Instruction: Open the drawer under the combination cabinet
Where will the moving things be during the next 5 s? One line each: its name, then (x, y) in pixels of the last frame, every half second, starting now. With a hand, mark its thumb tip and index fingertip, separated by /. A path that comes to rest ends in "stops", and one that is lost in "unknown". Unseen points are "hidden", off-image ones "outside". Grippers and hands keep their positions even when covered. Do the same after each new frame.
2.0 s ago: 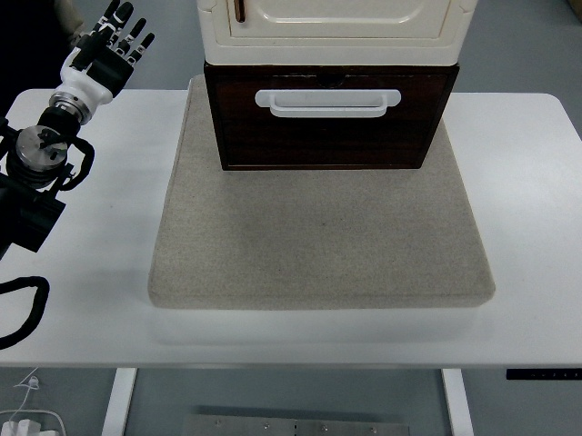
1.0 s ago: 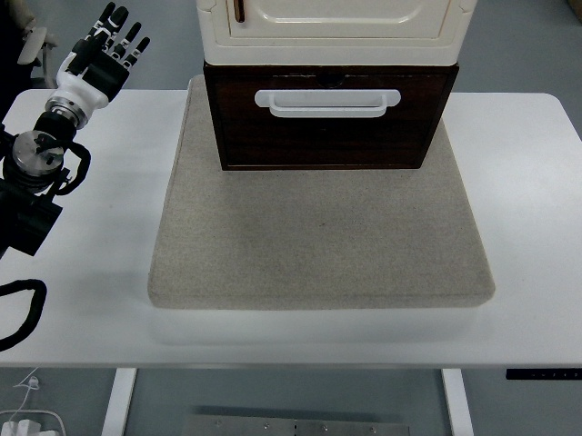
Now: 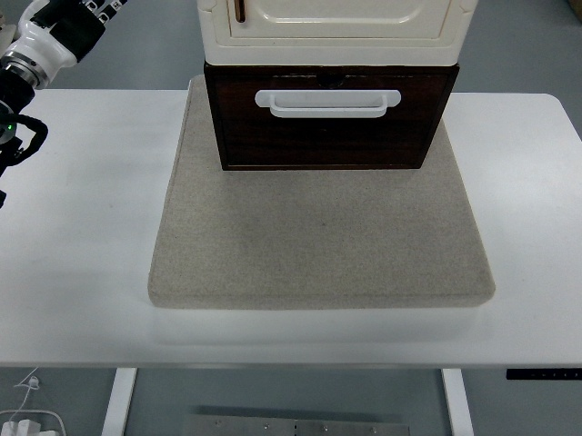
black and white robot hand: (111, 0)/(98, 0) (123, 6)/(98, 0) (147, 81)/(149, 17) (163, 133)/(183, 57) (176, 144)/(209, 63) (199, 132)/(245, 51) (222, 130)/(272, 57) (252, 127)/(302, 56) (295, 134)/(343, 78) (310, 143)/(353, 85) (321, 149)/(361, 93)

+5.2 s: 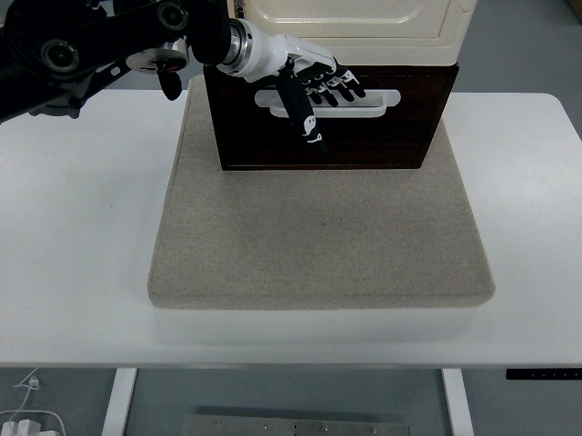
dark wooden drawer with white handle: (328, 105) (328, 105) (328, 105) (329, 106) (330, 107) (331, 108) (332, 111) (332, 113) (334, 114) stops
black and white robot hand: (324, 151)/(364, 95) (327, 153)/(366, 96) (326, 161)/(365, 103) (327, 163)/(367, 107) (328, 165)/(368, 111) (330, 169)/(371, 114) (330, 174)/(374, 119) (332, 177)/(378, 122) (335, 183)/(382, 128) (336, 188)/(385, 133) (335, 192)/(387, 137)

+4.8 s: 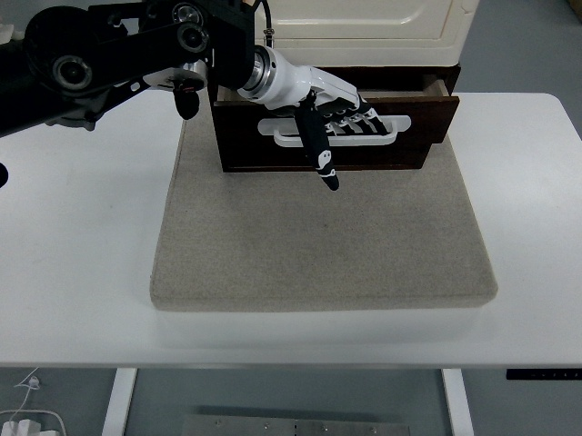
dark wooden drawer with white handle: (335, 116) (336, 118) (338, 119) (340, 121) stops
black and white robot hand: (335, 190)/(386, 134) (335, 194)/(389, 139) (336, 197)/(391, 143) (337, 201)/(393, 147) (337, 203)/(395, 150) (340, 206)/(399, 154) (338, 205)/(397, 153) (338, 203)/(396, 150) (334, 204)/(392, 151) (331, 207)/(392, 154) (330, 209)/(393, 158)

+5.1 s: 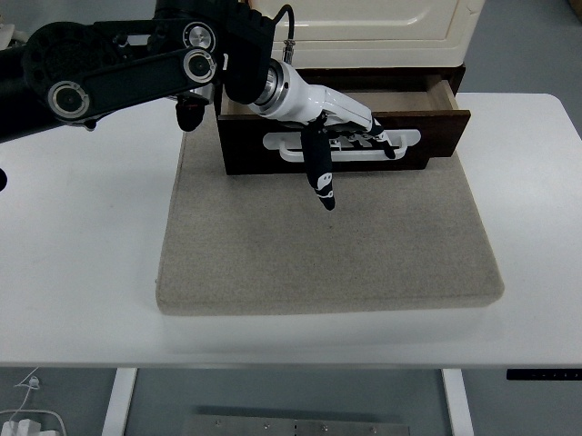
black and white robot hand: (330, 210)/(393, 158) (329, 208)/(393, 157) (323, 203)/(388, 155) (321, 200)/(386, 153) (320, 201)/(386, 154) (319, 200)/(386, 154) (328, 196)/(395, 152) (328, 196)/(396, 152) (332, 196)/(401, 151) (337, 196)/(408, 150) (350, 184)/(424, 134)

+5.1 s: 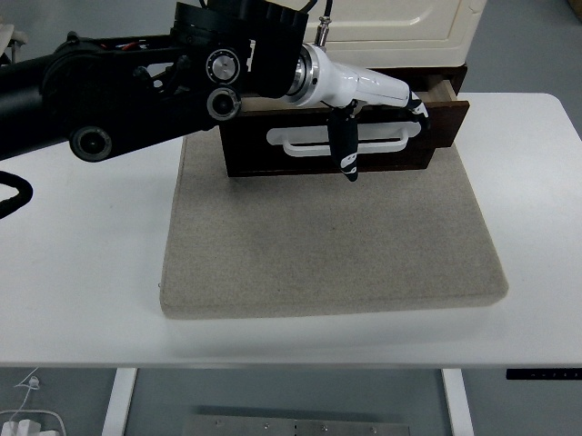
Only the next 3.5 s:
black and white robot hand: (353, 181)/(427, 130) (406, 143)/(487, 66) (440, 65)/(518, 0) outside outside outside (91, 0)/(82, 0) (107, 0)/(109, 0)

